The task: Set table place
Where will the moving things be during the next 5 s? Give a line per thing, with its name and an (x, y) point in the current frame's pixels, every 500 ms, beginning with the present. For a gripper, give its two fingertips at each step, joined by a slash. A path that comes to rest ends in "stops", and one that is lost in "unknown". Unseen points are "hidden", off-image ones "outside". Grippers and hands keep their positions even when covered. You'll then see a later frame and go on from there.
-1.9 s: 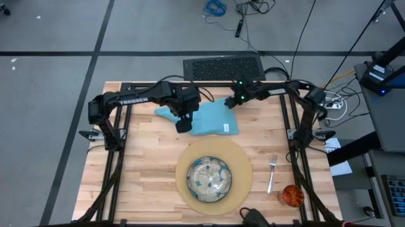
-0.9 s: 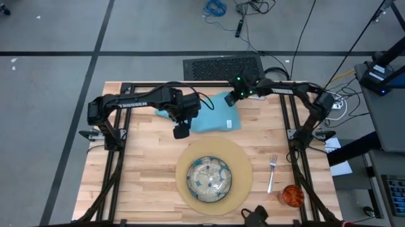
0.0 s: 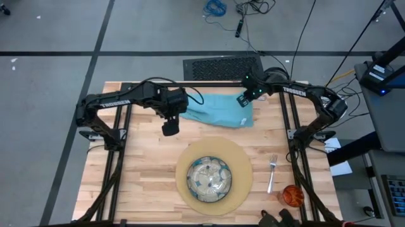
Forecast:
robot's left gripper: (174, 113)/(176, 124) (171, 116)/(173, 126) (175, 113)/(175, 123) (176, 108)/(177, 118) (180, 109)/(180, 118) (184, 107)/(184, 115) (181, 116)/(181, 116) (175, 126)/(175, 126) (171, 126)/(171, 127) (173, 126)/(172, 130) (175, 125)/(175, 129)
robot's right gripper: (247, 96)/(247, 96) (247, 93)/(247, 93) (243, 97)/(244, 96) (232, 99)/(235, 96) (229, 106)/(232, 101) (227, 107)/(229, 102) (224, 108)/(227, 103) (225, 108)/(227, 103) (231, 116)/(233, 112) (235, 130)/(238, 126) (238, 134)/(241, 131)

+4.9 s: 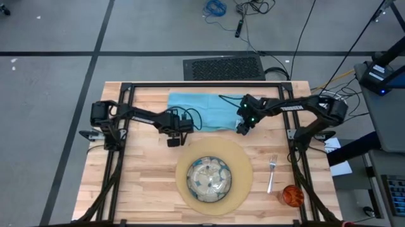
robot's left gripper: (176, 124)/(176, 129) (172, 127)/(172, 131) (166, 128)/(166, 133) (175, 123)/(175, 128) (172, 123)/(172, 127) (169, 122)/(169, 126) (171, 122)/(171, 126) (171, 120)/(171, 124) (173, 120)/(173, 124) (171, 120)/(171, 124) (173, 120)/(174, 121)
robot's right gripper: (238, 133)/(241, 130) (242, 140)/(245, 137) (240, 132)/(242, 130) (235, 128)/(236, 125) (234, 127)/(235, 125) (232, 126)/(232, 122) stops

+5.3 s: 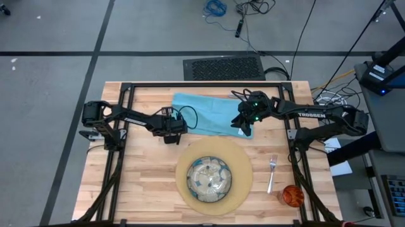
light blue cloth napkin: (212, 115) (212, 115) (211, 116) (210, 116) (210, 117) (209, 117) (209, 117) (209, 117) (209, 117) (208, 117) (204, 117)
robot's left gripper: (174, 121)/(174, 121) (172, 123)/(172, 123) (171, 126)/(171, 126) (169, 126)/(169, 126) (169, 131)/(169, 131) (167, 131)/(167, 133) (167, 128)/(168, 135) (171, 118)/(173, 124) (174, 114)/(176, 118) (175, 116)/(177, 121) (173, 126)/(174, 131)
robot's right gripper: (231, 125)/(231, 122) (231, 125)/(231, 122) (230, 125)/(231, 122) (230, 125)/(231, 121) (231, 124)/(231, 121) (230, 131)/(230, 128) (230, 127)/(232, 124) (233, 125)/(235, 122) (233, 128)/(234, 126) (233, 128)/(234, 127) (226, 118)/(228, 117)

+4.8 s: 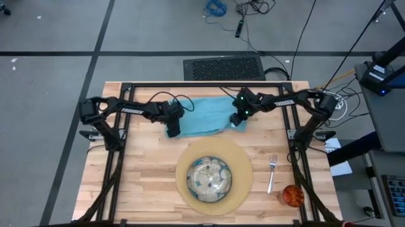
light blue cloth napkin: (206, 116) (200, 119) (195, 121) (193, 124) stops
robot's left gripper: (173, 121)/(174, 125) (174, 134)/(175, 138) (175, 142)/(177, 146) (177, 149)/(178, 153) (173, 132)/(175, 137) (170, 132)/(172, 137) (170, 133)/(171, 137) (170, 137)/(171, 141) (175, 141)/(177, 145) (172, 136)/(174, 140) (173, 129)/(175, 133)
robot's right gripper: (231, 121)/(233, 120) (220, 112)/(221, 111) (215, 103)/(217, 102) (207, 101)/(209, 100) (205, 107)/(206, 105) (209, 110)/(210, 109) (217, 116)/(219, 115) (216, 109)/(217, 108) (211, 105)/(212, 104) (209, 106)/(209, 105) (213, 105)/(214, 104)

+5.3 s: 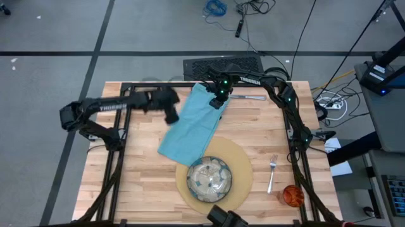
robot's left gripper: (174, 103)/(175, 107) (179, 87)/(180, 91) (191, 78)/(192, 82) (190, 78)/(191, 82) (179, 104)/(179, 108) (169, 126)/(168, 130) (172, 137)/(171, 141) (170, 142)/(170, 146) (170, 147)/(170, 152) (170, 147)/(170, 152) (168, 151)/(168, 156)
robot's right gripper: (216, 109)/(218, 107) (219, 105)/(221, 103) (222, 98)/(224, 96) (226, 99)/(227, 98) (224, 97)/(225, 95) (206, 115)/(207, 113) (203, 125)/(203, 122) (202, 124)/(204, 122) (208, 119)/(209, 117) (206, 118)/(207, 117) (210, 111)/(212, 109)

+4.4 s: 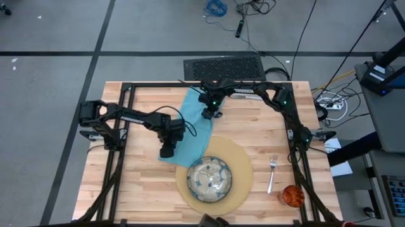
robot's left gripper: (170, 147)/(170, 151) (168, 151)/(168, 156) (167, 152)/(168, 156) (175, 147)/(175, 152) (177, 122)/(178, 127) (166, 96)/(167, 101) (173, 87)/(173, 91) (179, 89)/(180, 93) (182, 85)/(183, 89) (181, 86)/(181, 90) (182, 92)/(182, 95)
robot's right gripper: (206, 118)/(207, 117) (210, 113)/(212, 111) (213, 110)/(214, 107) (206, 104)/(207, 101) (211, 101)/(212, 98) (216, 97)/(218, 93) (218, 94)/(220, 90) (217, 94)/(219, 91) (217, 97)/(218, 94) stops

